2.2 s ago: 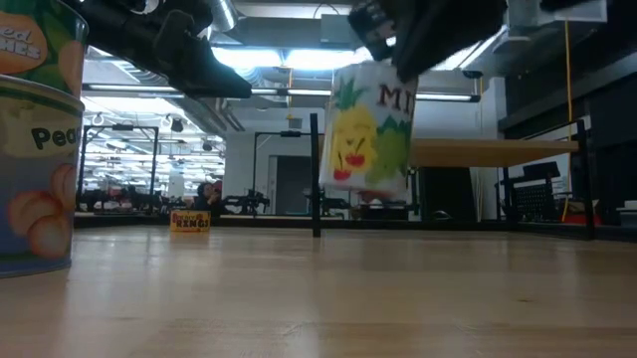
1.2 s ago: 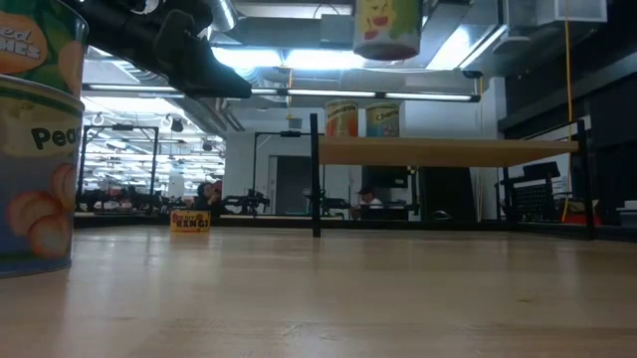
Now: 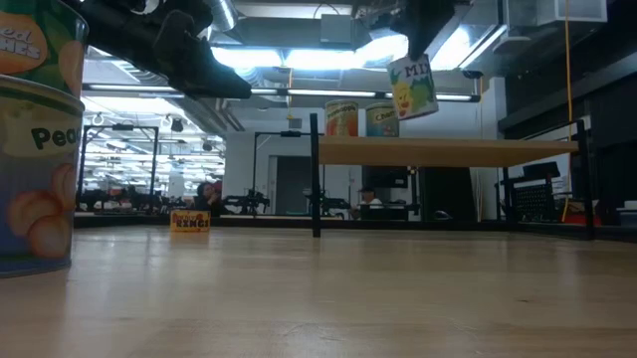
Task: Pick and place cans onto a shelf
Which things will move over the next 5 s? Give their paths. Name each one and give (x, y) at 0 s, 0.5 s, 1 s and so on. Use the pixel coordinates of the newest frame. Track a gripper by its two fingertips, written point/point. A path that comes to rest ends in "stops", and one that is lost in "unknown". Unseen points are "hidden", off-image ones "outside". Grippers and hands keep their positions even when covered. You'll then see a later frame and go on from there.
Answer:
white mixed fruit can: (412, 87) (396, 105) (386, 115) stops
robot's left gripper: (251, 93)/(251, 89) (251, 93)/(251, 89) (251, 93)/(251, 89) (251, 93)/(251, 89) (251, 93)/(251, 89) (251, 93)/(251, 89) (251, 93)/(251, 89) (251, 93)/(251, 89) (251, 93)/(251, 89) (255, 81)/(256, 77) (260, 64)/(263, 58)
robot's right gripper: (413, 60)/(413, 61) (393, 81)/(393, 82) (390, 91)/(389, 91) (392, 90)/(390, 92) (392, 93)/(390, 95) (391, 93)/(389, 95) (391, 96)/(389, 98) (391, 95)/(386, 99) (408, 56)/(402, 63) (451, 46)/(441, 56) (472, 70)/(460, 81)

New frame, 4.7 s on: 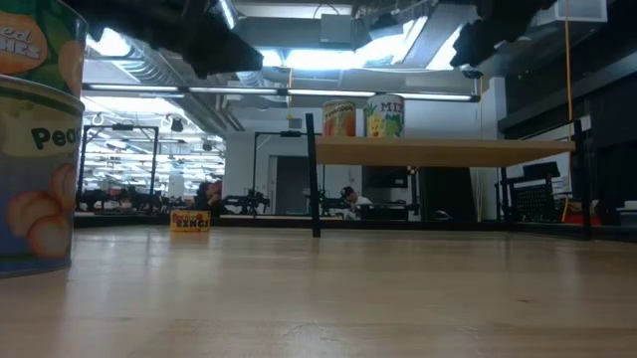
short orange pineapple rings can: (190, 221) (190, 221) (190, 221) (190, 221) (190, 221) (190, 221) (186, 220) (194, 180) (218, 120) (253, 71) (288, 65)
robot's left gripper: (262, 64)/(264, 59) (249, 83)/(252, 77) (210, 148)/(213, 145) (202, 194)/(205, 194) (193, 214)/(196, 215) (195, 214)/(195, 214) (195, 214)/(195, 214) (198, 176)/(198, 176) (219, 110)/(219, 110) (259, 54)/(259, 53) (288, 49)/(288, 49)
robot's right gripper: (461, 54)/(451, 65) (475, 81)/(462, 93) (468, 79)/(455, 91) stops

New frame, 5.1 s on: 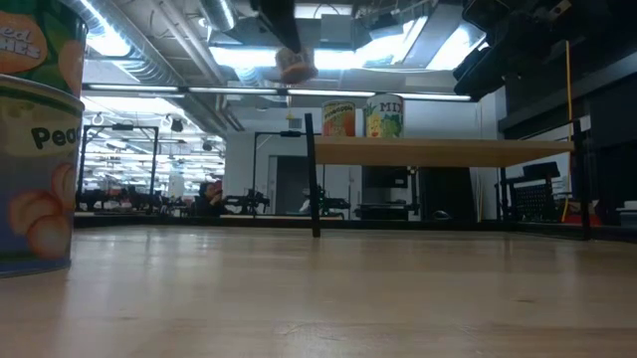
short orange pineapple rings can: (296, 66) (344, 89) (338, 110) (343, 126) (343, 127) stops
robot's left gripper: (298, 53)/(298, 52) (346, 79)/(346, 79) (341, 99)/(341, 99) (347, 118)/(347, 118) (345, 119)/(345, 119) (346, 119)/(346, 118) (352, 117)/(354, 115) (344, 87)/(346, 85) (288, 2)/outside outside outside

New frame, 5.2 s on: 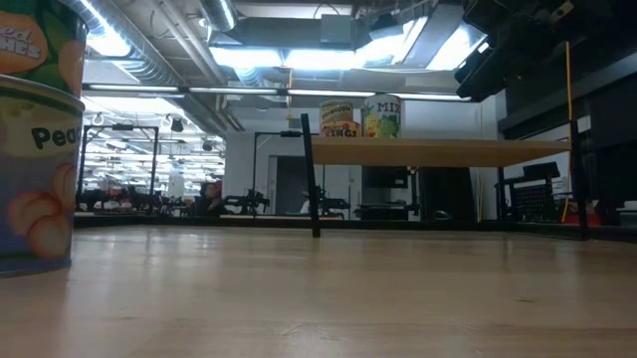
green sliced peaches can: (36, 42) (36, 42) (36, 42) (36, 42) (37, 43) (75, 33) (136, 15) (293, 83) (360, 159) (388, 203) (388, 219)
robot's left gripper: outside outside outside outside (17, 32)/(5, 19) (17, 23)/(16, 22) outside (307, 54)/(307, 54) (360, 136)/(360, 136) (375, 200)/(375, 200) (387, 198)/(385, 200)
robot's right gripper: (471, 82)/(457, 93) (471, 82)/(457, 94) (471, 82)/(457, 93) (471, 82)/(457, 94) (471, 82)/(457, 94) (471, 82)/(457, 94) (471, 82)/(457, 94) (471, 82)/(457, 93) (451, 60)/(438, 72) (449, 69)/(436, 80) (449, 74)/(436, 86)

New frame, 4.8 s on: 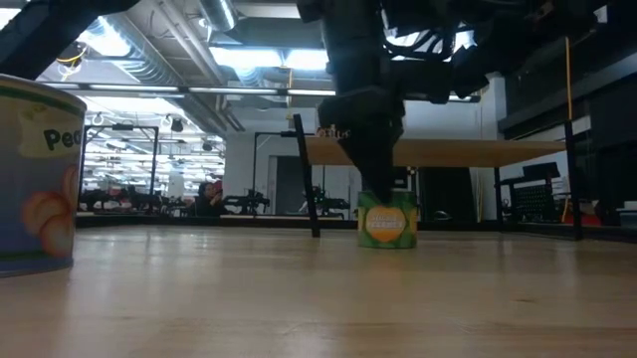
tall blue and yellow peaches can: (35, 177) (35, 177) (35, 177) (35, 177) (35, 177) (34, 177) (33, 174) (34, 163) (98, 178) (246, 185) (311, 179)
robot's left gripper: (384, 200)/(383, 201) (386, 193)/(384, 195) (360, 97)/(358, 95) outside outside outside outside (22, 127)/(20, 128) (113, 137)/(113, 137) (259, 129)/(259, 129) (315, 131)/(315, 131)

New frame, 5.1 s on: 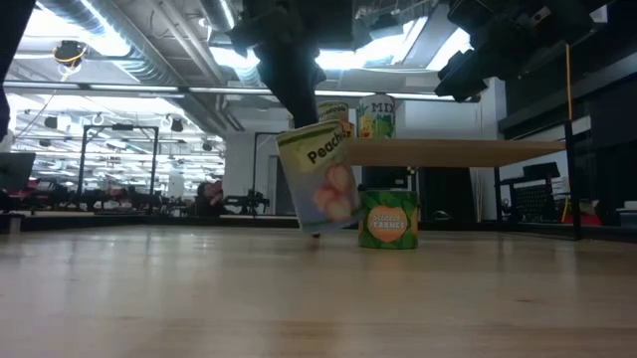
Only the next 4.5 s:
tall blue and yellow peaches can: (320, 177) (314, 189) (314, 193) stops
robot's left gripper: (315, 133)/(315, 133) (310, 145)/(310, 145) (310, 146)/(310, 146) (316, 144)/(314, 144) (282, 84)/(280, 81) (276, 64)/(274, 61) stops
robot's right gripper: (447, 80)/(434, 92) (445, 78)/(432, 89) (445, 78)/(432, 89) (444, 77)/(432, 88) (410, 34)/(399, 46) (359, 59)/(349, 69) (331, 104)/(321, 111) (332, 128)/(321, 132) (321, 120)/(313, 125) (317, 127)/(312, 133)

